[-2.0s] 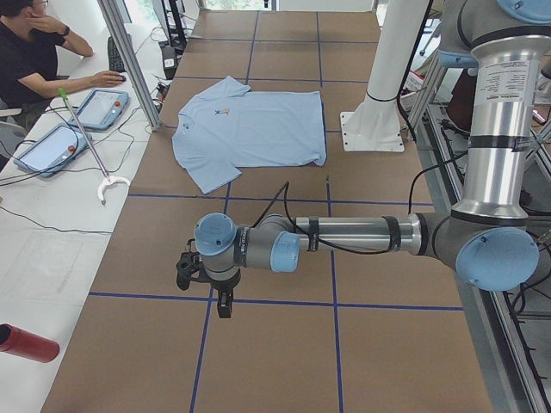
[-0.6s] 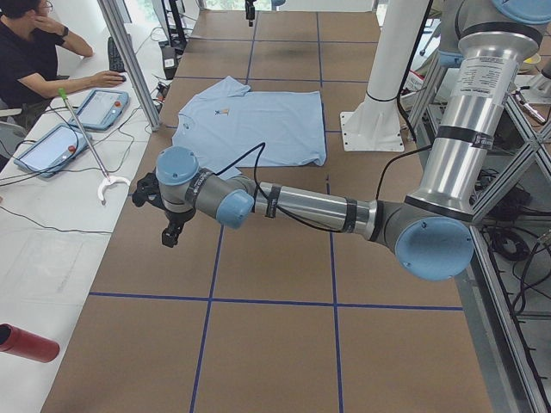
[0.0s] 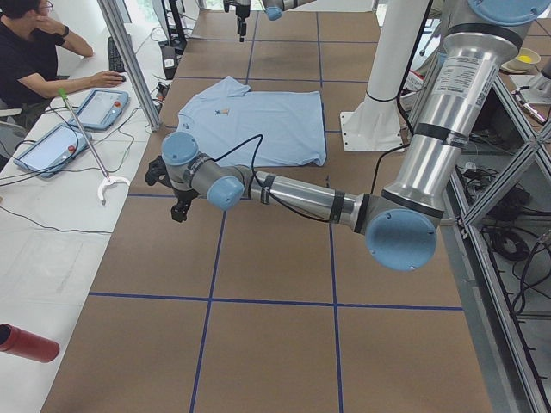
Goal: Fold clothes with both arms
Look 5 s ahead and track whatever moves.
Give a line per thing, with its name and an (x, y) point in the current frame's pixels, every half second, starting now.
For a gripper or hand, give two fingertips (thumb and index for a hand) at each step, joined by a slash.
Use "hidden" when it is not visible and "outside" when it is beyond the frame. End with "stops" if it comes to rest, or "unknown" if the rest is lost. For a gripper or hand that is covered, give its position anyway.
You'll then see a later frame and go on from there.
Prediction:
hand on the left: (33, 23)/(37, 14) (28, 22)/(26, 15) (28, 22)/(25, 15) (29, 22)/(26, 15) (31, 22)/(35, 11) (35, 19)/(39, 7) (40, 15)/(36, 3) stops
robot's left gripper: (184, 217)/(198, 194) (180, 207)/(194, 187) (178, 202)/(193, 182) (178, 199)/(193, 180) (178, 199)/(194, 179) (178, 195)/(194, 175) stops
robot's right gripper: (241, 44)/(239, 37) (232, 66)/(232, 57) (228, 77)/(229, 69) (228, 80)/(229, 72) (229, 81)/(229, 74) (229, 81)/(230, 76) (228, 80)/(228, 79) (225, 78)/(225, 78) (223, 93)/(223, 93) (215, 106)/(215, 105) (211, 107)/(212, 100)

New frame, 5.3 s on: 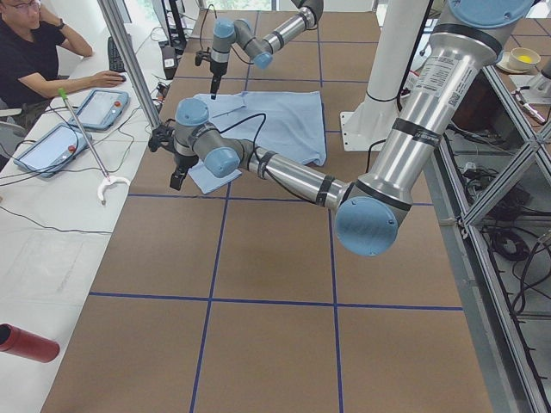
hand on the right: (114, 74)/(125, 77) (113, 75)/(121, 77) (111, 75)/(118, 78) stops
robot's left gripper: (178, 188)/(189, 168) (195, 181)/(200, 161) (200, 188)/(201, 169) (205, 189)/(204, 172) (203, 195)/(203, 179) (203, 196)/(203, 181) (203, 195)/(203, 184) (202, 191)/(202, 186) (202, 181)/(202, 180) (203, 164)/(203, 164) (207, 135)/(207, 135)
robot's right gripper: (214, 99)/(217, 89) (226, 76)/(231, 66) (232, 60)/(237, 52) stops

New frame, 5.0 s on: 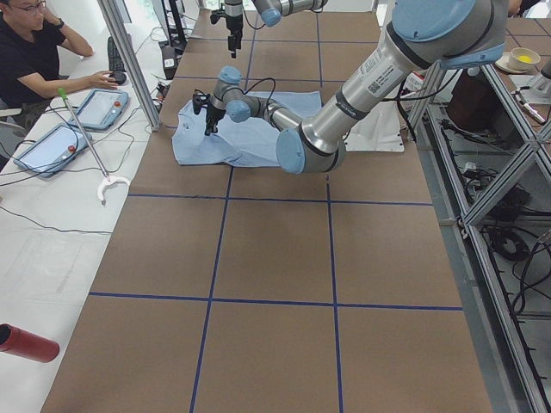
robot's left gripper: (207, 135)/(207, 135) (208, 132)/(208, 131) (210, 134)/(209, 120) (227, 141)/(227, 124) (241, 135)/(243, 117) (245, 127)/(247, 109) stops
robot's right gripper: (235, 59)/(239, 51) (236, 61)/(241, 52) (237, 62)/(241, 53) (256, 63)/(259, 55) (279, 75)/(281, 68) (303, 85)/(304, 78) (314, 92)/(314, 83) (316, 98)/(316, 89) (315, 98)/(315, 89) (315, 98)/(315, 91) (316, 95)/(316, 95)

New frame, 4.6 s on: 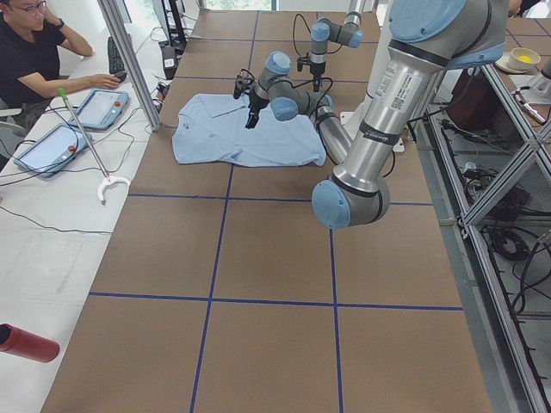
robot's left gripper: (247, 127)/(250, 109) (247, 128)/(250, 110) (263, 139)/(264, 122) (303, 158)/(300, 141) (315, 167)/(312, 150) (317, 166)/(314, 150) (317, 163)/(315, 153) (322, 162)/(320, 153) stops
robot's right gripper: (315, 98)/(315, 92) (316, 95)/(316, 95) (314, 92)/(314, 91) (309, 89)/(309, 88) (308, 88)/(308, 88) (306, 87)/(306, 87) stops

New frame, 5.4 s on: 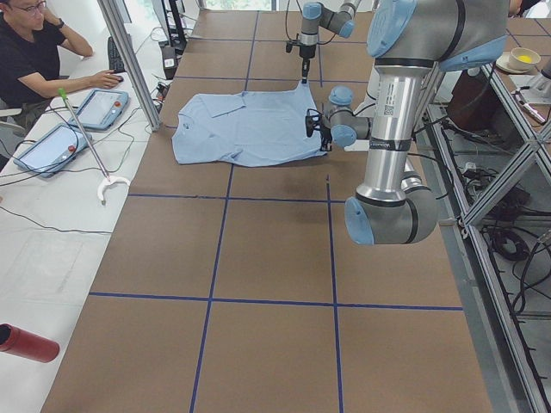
light blue t-shirt: (249, 127) (252, 123) (257, 122) (263, 123) (262, 125) (256, 127) (249, 129) (245, 129) (241, 129) stops
robot's left gripper: (322, 150)/(322, 150) (324, 142)/(324, 142) (340, 130)/(340, 129) (345, 129)/(345, 129) (323, 130)/(323, 130) (300, 133)/(300, 132) (268, 132)/(268, 132) (248, 143)/(248, 142) (234, 142)/(234, 141) (215, 153)/(215, 152) (210, 154)/(210, 154)
robot's right gripper: (304, 84)/(304, 84) (310, 79)/(310, 79) (324, 71)/(324, 71) (328, 68)/(328, 67) (306, 68)/(306, 68) (281, 63)/(281, 63) (266, 68)/(267, 68) (249, 69)/(249, 69) (233, 68)/(233, 68) (222, 74)/(223, 74) (219, 77)/(219, 77)

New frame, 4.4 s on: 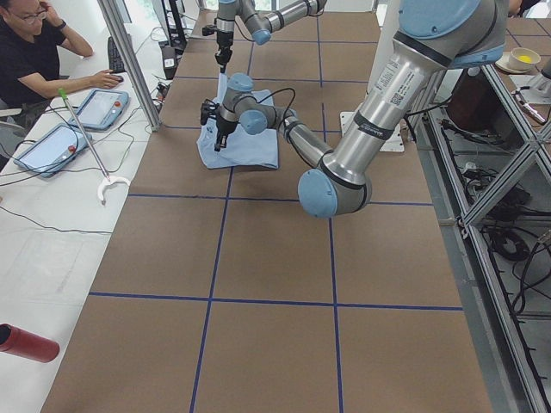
light blue t-shirt: (238, 128) (238, 129) (238, 129) (238, 130) (238, 130) (238, 131) (238, 131) (238, 131) (240, 130) (250, 126) (257, 124)
robot's left gripper: (218, 150)/(218, 150) (210, 155)/(210, 155) (208, 151)/(208, 151) (208, 152)/(208, 151) (209, 157)/(209, 144) (209, 156)/(210, 141) (210, 155)/(210, 139) (210, 154)/(210, 139) (210, 153)/(210, 137) stops
robot's right gripper: (223, 73)/(223, 73) (220, 76)/(220, 76) (218, 80)/(219, 80) (219, 82)/(219, 82) (217, 82)/(222, 79) (240, 78)/(246, 74) (258, 93)/(263, 86) (260, 96)/(265, 89) (263, 97)/(265, 93) (270, 93)/(270, 93) (303, 88)/(303, 88)

